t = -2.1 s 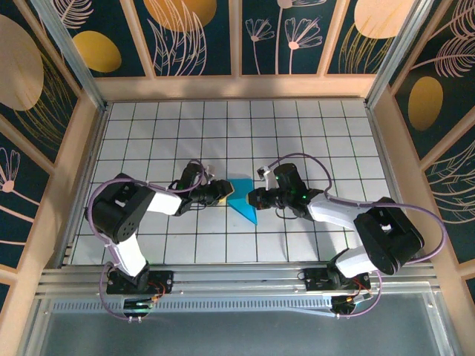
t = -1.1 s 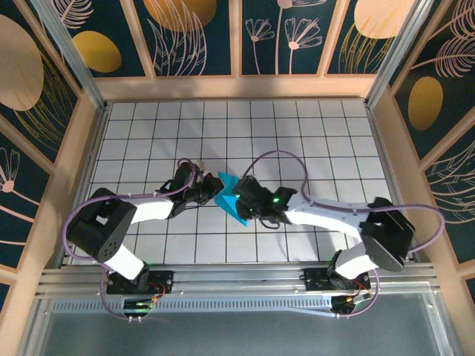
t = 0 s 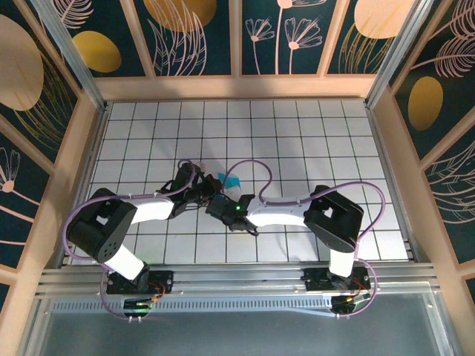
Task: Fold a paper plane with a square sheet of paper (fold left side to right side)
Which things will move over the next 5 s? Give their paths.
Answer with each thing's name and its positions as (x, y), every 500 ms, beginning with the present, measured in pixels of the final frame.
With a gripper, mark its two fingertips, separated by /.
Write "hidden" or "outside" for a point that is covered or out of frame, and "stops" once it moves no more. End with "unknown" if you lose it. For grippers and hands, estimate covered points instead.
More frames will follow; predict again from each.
robot's left gripper: (223, 187)/(223, 187) (210, 183)/(216, 177) (184, 180)/(191, 173) (186, 204)/(193, 197) (195, 206)/(201, 201) (215, 204)/(221, 199) (221, 202)/(228, 197) (225, 200)/(231, 195) stops
robot's right gripper: (240, 216)/(243, 214) (242, 216)/(242, 216) (242, 216)/(243, 216) (243, 217)/(243, 217) (241, 218)/(242, 218) (242, 218)/(243, 218) (242, 219)/(242, 219) (242, 219)/(242, 219) (241, 218)/(241, 218) (239, 216)/(243, 215) (244, 203)/(250, 203)

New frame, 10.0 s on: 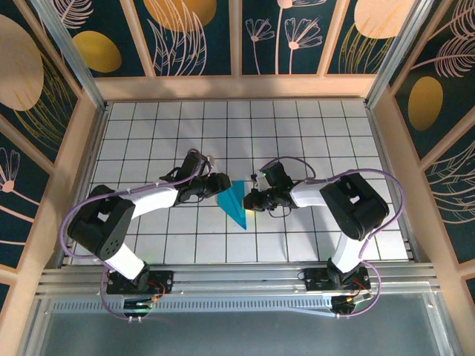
robot's left gripper: (222, 187)/(229, 184) (234, 196)/(235, 195) stops
robot's right gripper: (243, 207)/(243, 207) (243, 207)/(243, 207) (243, 207)/(243, 207) (240, 204)/(244, 205) (246, 202)/(246, 202) (239, 218)/(239, 218) (238, 222)/(238, 222) (240, 225)/(240, 225) stops

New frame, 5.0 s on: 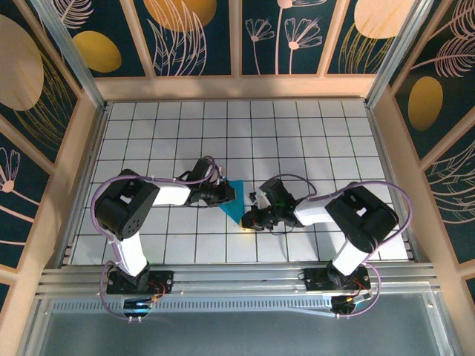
robot's right gripper: (241, 226)/(241, 227) (241, 228)/(241, 228) (241, 221)/(241, 221) (236, 215)/(236, 216) (235, 215)/(235, 215) (236, 218)/(236, 218) (236, 220)/(237, 220) (238, 224)/(238, 224) (238, 224)/(238, 225) (240, 230)/(240, 230) (246, 223)/(246, 223)

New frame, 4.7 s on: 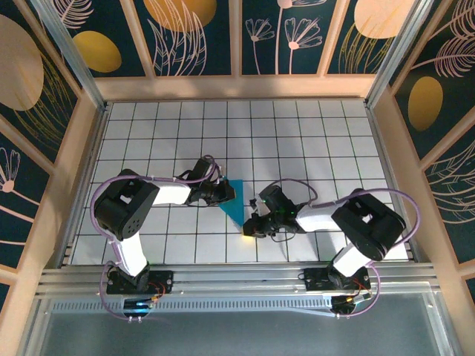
robot's left gripper: (233, 197)/(233, 197) (233, 196)/(233, 196) (232, 196)/(233, 196) (232, 195)/(233, 195) (231, 191)/(231, 191) (234, 198)/(234, 198) (234, 194)/(234, 194) (228, 182)/(228, 182) (225, 171)/(225, 171) (212, 165)/(212, 165) (236, 181)/(236, 181)
robot's right gripper: (243, 234)/(243, 234) (242, 214)/(242, 214) (237, 211)/(237, 211) (238, 213)/(239, 213) (239, 213)/(239, 213) (239, 213)/(239, 213) (239, 213)/(239, 213) (239, 212)/(240, 212) (239, 209)/(239, 209) (240, 209)/(240, 209) (246, 208)/(246, 208)

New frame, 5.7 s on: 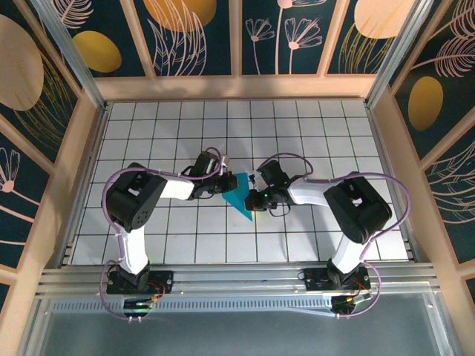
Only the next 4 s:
robot's left gripper: (236, 183)/(236, 183) (236, 183)/(236, 183) (236, 183)/(236, 183) (235, 183)/(236, 183) (235, 183)/(236, 183) (235, 183)/(236, 183) (233, 177)/(236, 176) (214, 169)/(221, 168) (205, 176)/(213, 174)
robot's right gripper: (246, 208)/(246, 208) (241, 198)/(241, 198) (237, 194)/(237, 194) (238, 198)/(238, 198) (243, 207)/(243, 207) (245, 216)/(246, 216) (250, 208)/(254, 209) (243, 192)/(250, 193) (241, 189)/(242, 189)

